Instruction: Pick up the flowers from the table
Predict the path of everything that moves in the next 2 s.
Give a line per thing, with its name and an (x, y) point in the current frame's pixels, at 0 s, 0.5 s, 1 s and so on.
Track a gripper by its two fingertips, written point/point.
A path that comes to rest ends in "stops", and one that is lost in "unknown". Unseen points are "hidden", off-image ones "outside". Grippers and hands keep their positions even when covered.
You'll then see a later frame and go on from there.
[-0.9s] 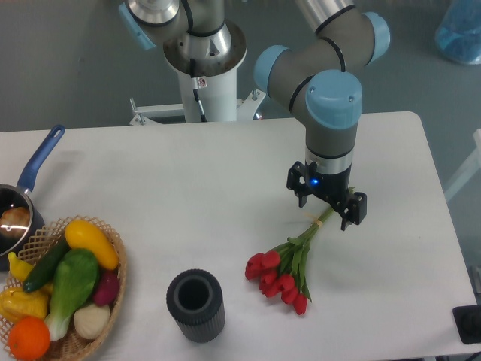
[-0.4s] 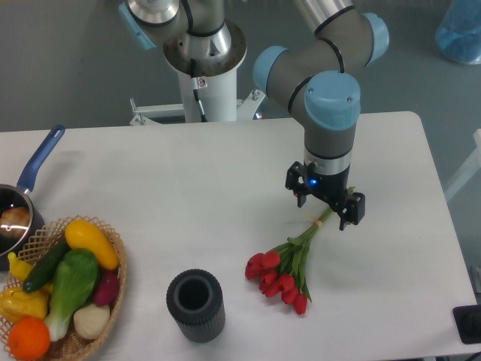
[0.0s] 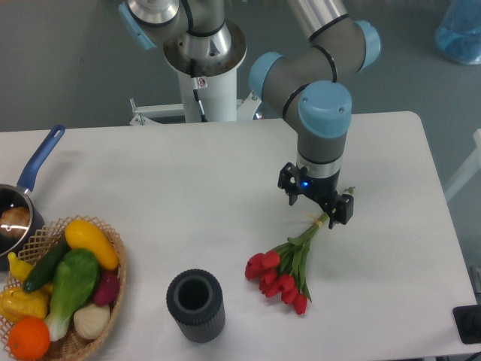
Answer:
bunch of red tulips: (292, 259) (292, 259) (292, 259) (294, 260) (311, 250)
gripper: (329, 223)/(293, 202) (324, 240)/(291, 218) (319, 259)/(287, 237) (301, 252)/(298, 250) (312, 242)/(312, 242)

